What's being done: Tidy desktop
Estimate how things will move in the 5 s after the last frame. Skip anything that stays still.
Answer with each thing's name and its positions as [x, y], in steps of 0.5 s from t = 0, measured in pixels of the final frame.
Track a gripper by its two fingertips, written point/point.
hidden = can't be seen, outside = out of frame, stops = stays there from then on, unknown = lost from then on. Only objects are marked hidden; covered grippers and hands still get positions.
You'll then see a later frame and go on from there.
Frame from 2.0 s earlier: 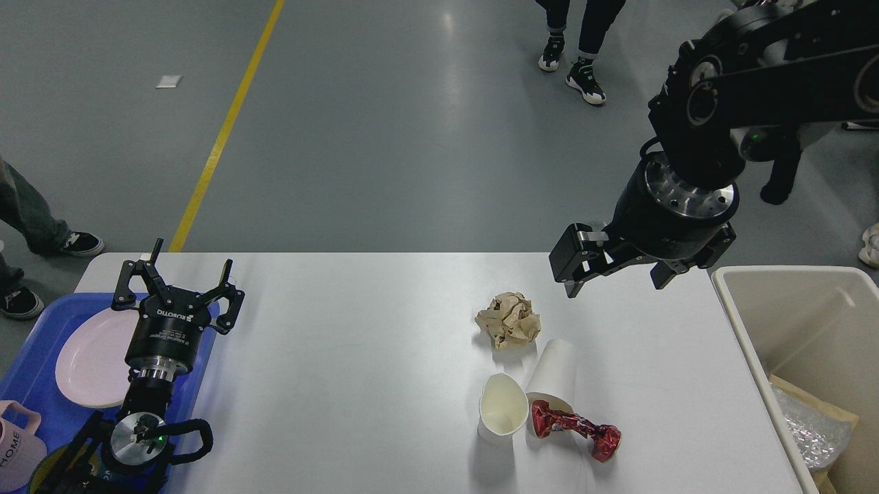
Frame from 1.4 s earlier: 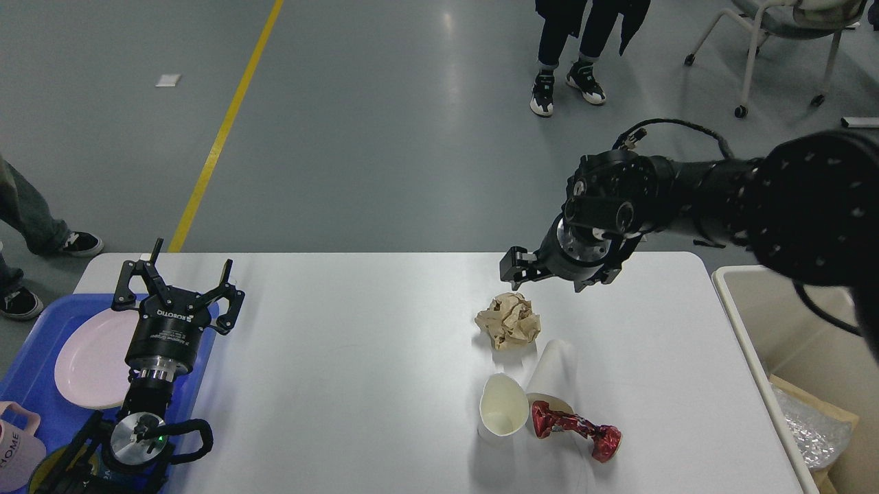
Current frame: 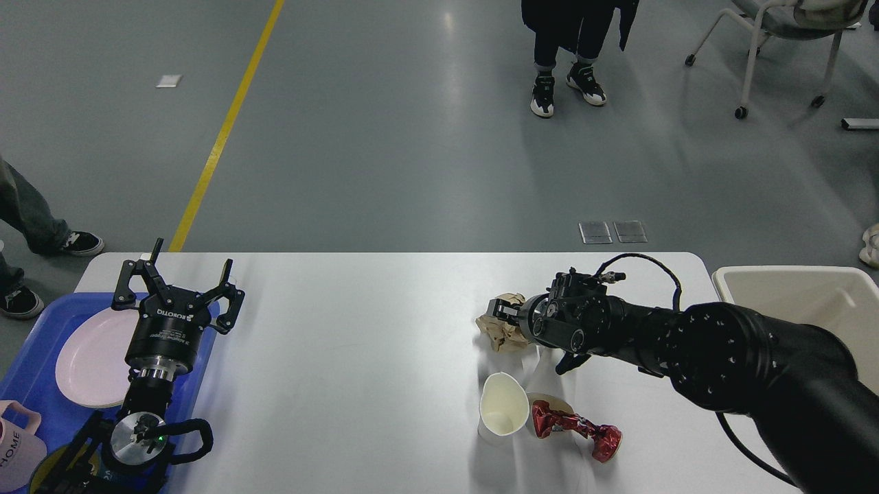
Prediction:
crumpled brown paper ball: [510, 321] [510, 321] [511, 316] [563, 294] [630, 291] [725, 285] [850, 331] [848, 399] [834, 420] hidden hidden
robot's right gripper: [504, 314]/[541, 324] [521, 321]/[521, 321] [512, 321]/[512, 321] [575, 280]/[575, 280] [666, 304]/[666, 304] [723, 288]/[723, 288] outside [862, 409]/[862, 409] [833, 420]/[855, 436] [834, 402]/outside [824, 389]/outside

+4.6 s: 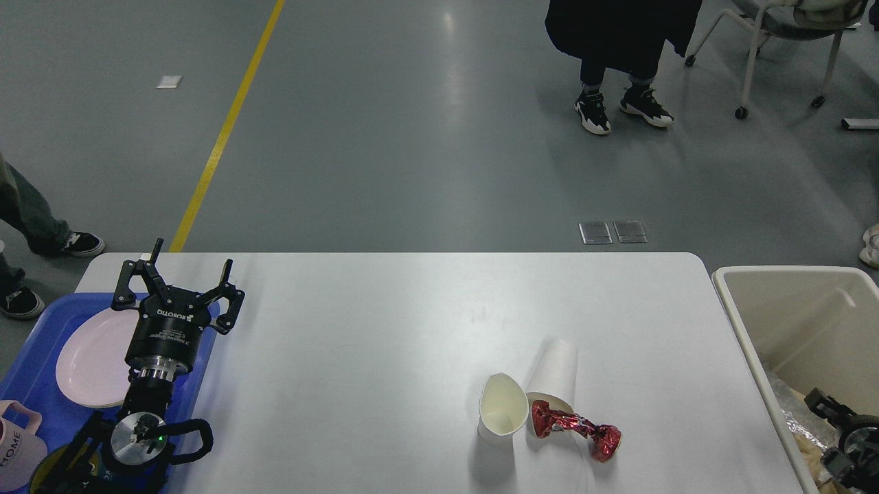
white paper cup: [503, 409] [503, 409] [503, 409] [503, 409] [503, 409] [503, 409] [503, 409] [503, 409] [505, 410] [520, 391] [544, 356]
robot's right gripper: [834, 402]/outside [819, 372]/outside [742, 258]/[812, 278] [633, 265]/[715, 265] [609, 288]/[690, 286] [568, 313]/[644, 308] [519, 381]/[583, 377] [501, 408]/[554, 408] [526, 418]/[527, 419] [528, 428]/[528, 428] [561, 378]/[561, 378]

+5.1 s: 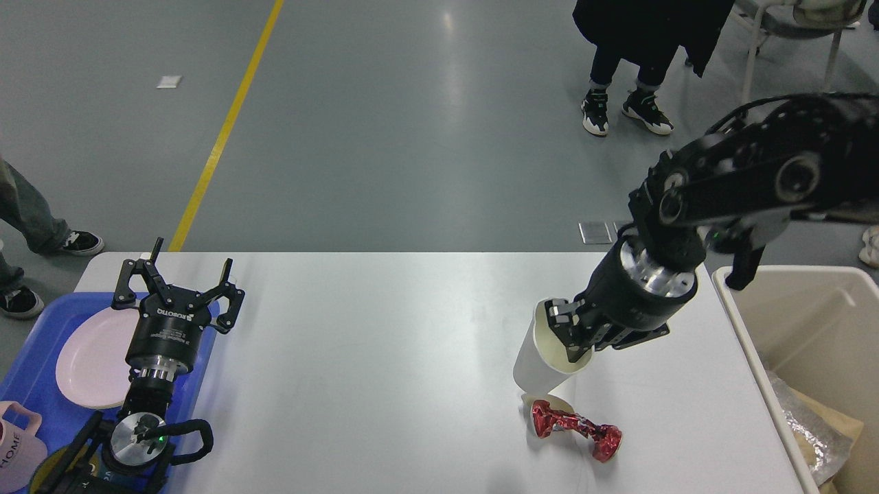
white paper cup: [549, 349] [620, 302] [771, 296] [834, 361] [826, 404] [815, 417] [800, 416] [791, 416] stops
robot's right gripper: [571, 361]/[571, 361] [640, 312]/[640, 312] [797, 300]/[797, 300] outside [833, 421]/[833, 421] [827, 398]/outside [828, 377]/outside [775, 273]/[840, 298] [648, 235]/[727, 240] [610, 275]/[695, 276] [592, 297]/[667, 302]

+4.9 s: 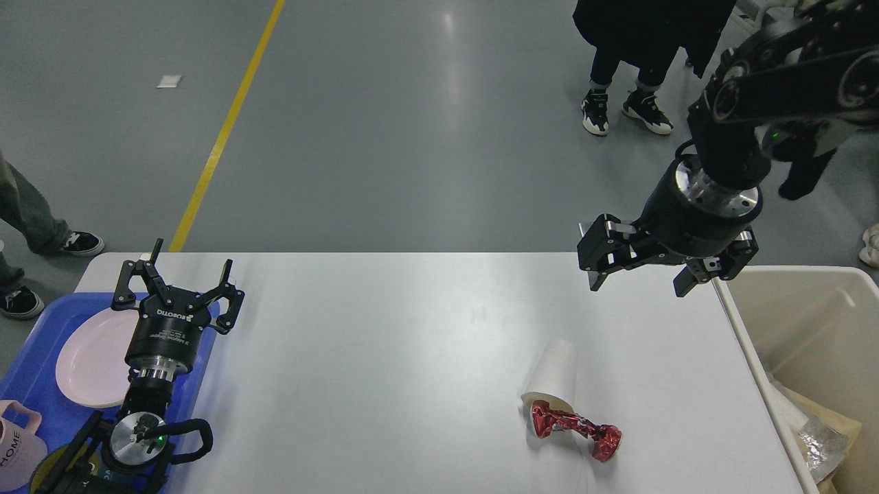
white paper cup: [554, 376] [554, 376] [554, 376] [554, 377] [557, 381] [567, 356] [578, 327] [615, 326] [723, 350] [832, 373] [852, 403]
crushed red can: [577, 429] [577, 429] [577, 429] [577, 430] [577, 434] [577, 418] [578, 399] [581, 378] stops
robot's right gripper: [599, 285]/[678, 289] [564, 341]/[623, 352] [539, 359]/[591, 375] [541, 364]/[587, 380] [547, 368]/[581, 380] [558, 365]/[559, 366] [574, 320]/[575, 320] [601, 312]/[601, 312] [670, 306]/[670, 306] [845, 341]/[845, 341] [865, 397]/[865, 397]

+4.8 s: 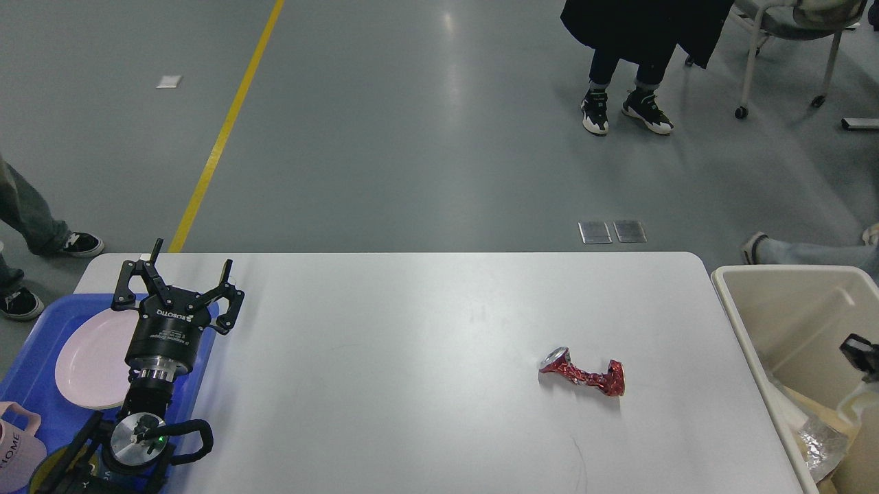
white paper cup: [860, 397] [843, 411] [836, 416] hidden hidden hidden hidden hidden hidden hidden hidden
robot's right gripper: [875, 376]/[875, 376] [834, 413]/[834, 413] [814, 397]/[875, 431] [809, 396]/[870, 431] [813, 341]/outside [716, 259]/[790, 273] [623, 304]/[706, 300] [612, 306]/[693, 301] [574, 321]/[629, 297] [575, 370]/[603, 329] [584, 388]/[607, 357]

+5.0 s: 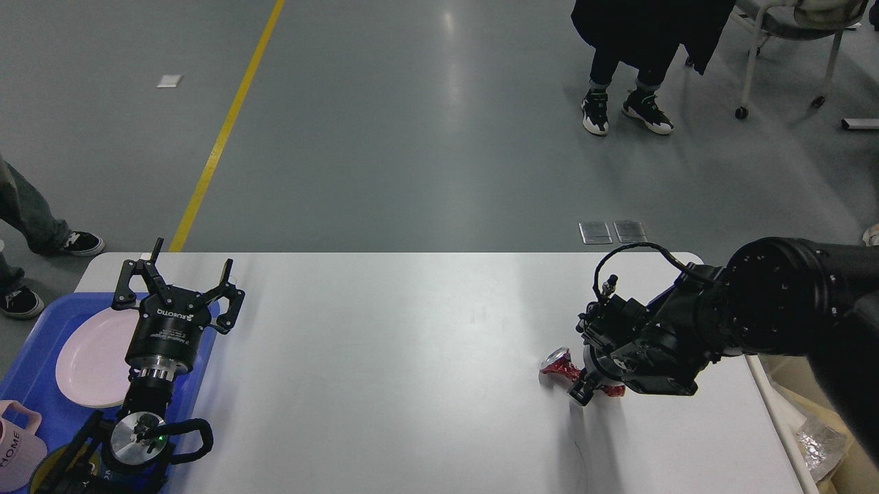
crushed red can: [584, 375] [584, 375] [584, 375] [584, 375] [591, 382] [609, 350] [657, 320] [727, 301] [806, 288] [856, 335] [852, 394]
robot's right gripper: [583, 389]/[607, 358] [576, 400]/[599, 369] [570, 401]/[593, 370] [577, 382]/[586, 371] [588, 385]/[588, 385] [596, 361]/[596, 361] [643, 317]/[643, 317] [691, 301]/[691, 301] [777, 281]/[777, 281] [865, 328]/[865, 328] [851, 387]/[851, 387]

